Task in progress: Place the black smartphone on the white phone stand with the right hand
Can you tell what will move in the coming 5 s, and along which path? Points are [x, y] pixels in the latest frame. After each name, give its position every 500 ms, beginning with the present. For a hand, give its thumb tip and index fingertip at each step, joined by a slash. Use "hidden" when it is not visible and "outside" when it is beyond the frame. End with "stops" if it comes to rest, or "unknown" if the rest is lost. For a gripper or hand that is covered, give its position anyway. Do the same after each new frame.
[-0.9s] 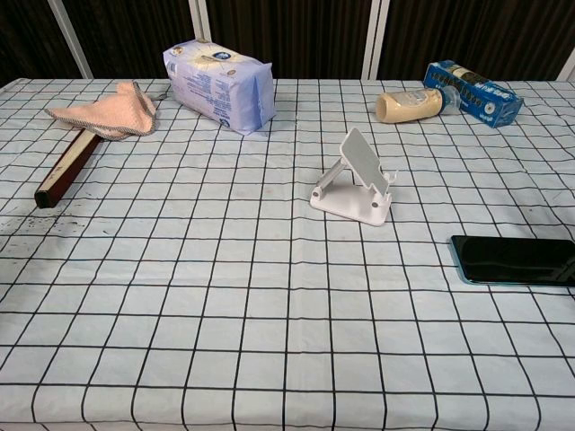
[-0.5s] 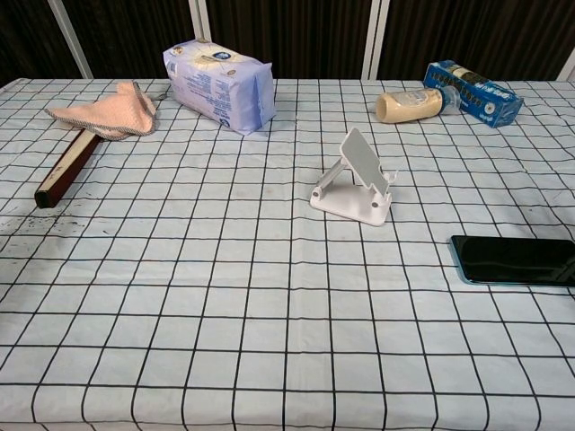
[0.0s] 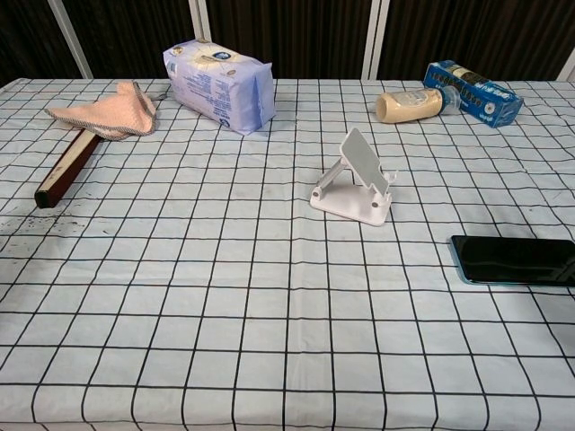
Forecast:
black smartphone: [525, 261] [525, 261] [525, 261] [525, 261] [525, 261] [527, 265] [524, 259] [507, 215] [462, 150] [404, 123] [373, 108]
right five-fingered robot hand: outside [542, 287]/[492, 179] [523, 294]/[484, 213] [517, 296]/[487, 228] [517, 296]/[491, 232] [517, 296]/[495, 242] [513, 289]/[492, 234] [493, 240]/[483, 188] [444, 166]/[451, 123] [385, 129]/[394, 99] [351, 109]/[374, 82]

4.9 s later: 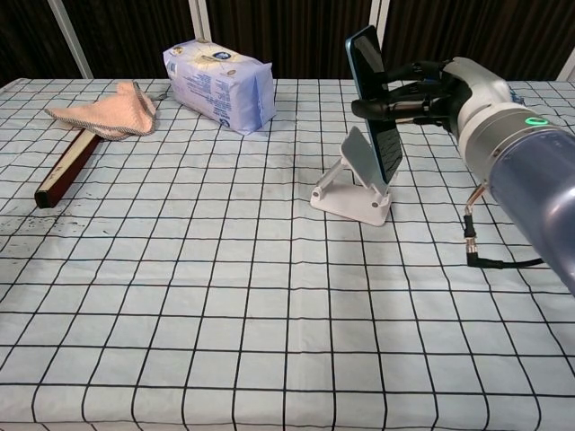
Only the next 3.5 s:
black smartphone: [375, 106] [364, 114] [367, 126] [368, 129] [368, 131] [364, 133] [359, 137] [355, 140]
right five-fingered robot hand: [353, 108]/[376, 80] [341, 114]/[368, 88] [346, 126]/[371, 101] [346, 129]/[372, 104] [346, 132]/[371, 106] [343, 134]/[367, 107] [338, 142]/[363, 110] [335, 150]/[366, 108]

